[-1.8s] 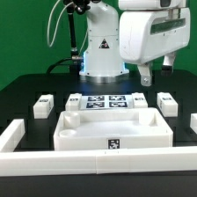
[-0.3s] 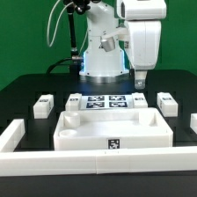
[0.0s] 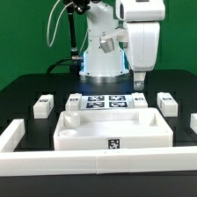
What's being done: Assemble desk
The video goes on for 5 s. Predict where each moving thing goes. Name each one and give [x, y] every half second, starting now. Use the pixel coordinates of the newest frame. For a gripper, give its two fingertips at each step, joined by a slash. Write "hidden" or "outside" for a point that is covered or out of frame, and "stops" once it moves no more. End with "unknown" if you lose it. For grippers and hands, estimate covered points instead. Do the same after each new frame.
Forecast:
white desk top: [113, 130] [113, 130] [113, 130] [113, 130] [113, 131] [131, 133] [150, 136] stops
gripper: [138, 88]/[134, 79] [114, 108]/[111, 98] [113, 119]/[111, 108] [112, 115]/[112, 112] [112, 114]/[112, 113] [131, 116]/[131, 115] [144, 119]/[144, 118] [145, 123]/[141, 115] [146, 125]/[140, 114] [146, 122]/[142, 111] [152, 107]/[160, 96]

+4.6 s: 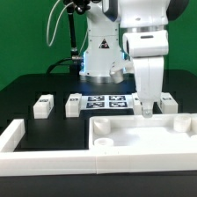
white desk leg: [167, 104] [167, 104] [167, 104] [167, 104] [167, 104] [167, 104] [167, 104] [167, 104] [168, 103] [169, 98] [171, 93]
gripper: [147, 117]/[144, 107] [157, 106]/[167, 96] [156, 106]/[175, 97] [161, 105]/[190, 100] [162, 100]/[191, 96] [159, 99]/[187, 95] [157, 103]/[184, 101] [160, 106]/[187, 105] [163, 108]/[185, 107] [168, 108]/[180, 107] [167, 98]/[180, 97]

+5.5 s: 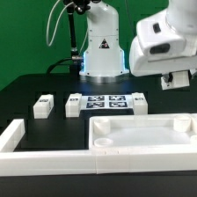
white desk leg: [175, 79] [176, 60] [184, 61] [195, 60] [195, 70] [195, 73] [195, 89] [195, 101] [195, 105] [195, 109] [195, 111]
gripper: [171, 80]/[184, 78] [171, 54]/[186, 51] [174, 52]/[190, 49] [192, 38]/outside [189, 48]/outside [190, 50]/outside [194, 63]/outside [194, 77]/outside outside [195, 86]/outside [195, 87]/outside

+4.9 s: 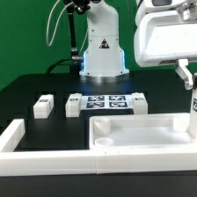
gripper: [195, 87]/outside [186, 88]/outside [186, 89]/outside [183, 89]/outside [186, 93]/outside [195, 92]/outside [193, 92]/outside [195, 91]/outside [182, 94]/outside [178, 99]/outside [185, 97]/outside

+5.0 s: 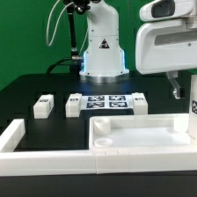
gripper: [185, 97]/outside [193, 96]/outside [194, 96]/outside [188, 95]/outside [183, 96]/outside [189, 95]/outside [194, 94]/outside [195, 93]/outside [195, 92]/outside [192, 95]/outside [185, 99]/outside

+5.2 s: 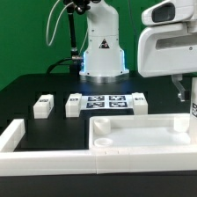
gripper: [187, 100]/outside [193, 99]/outside outside outside outside outside outside outside [195, 67]/outside [162, 80]/[195, 78] [155, 89]/[189, 86]

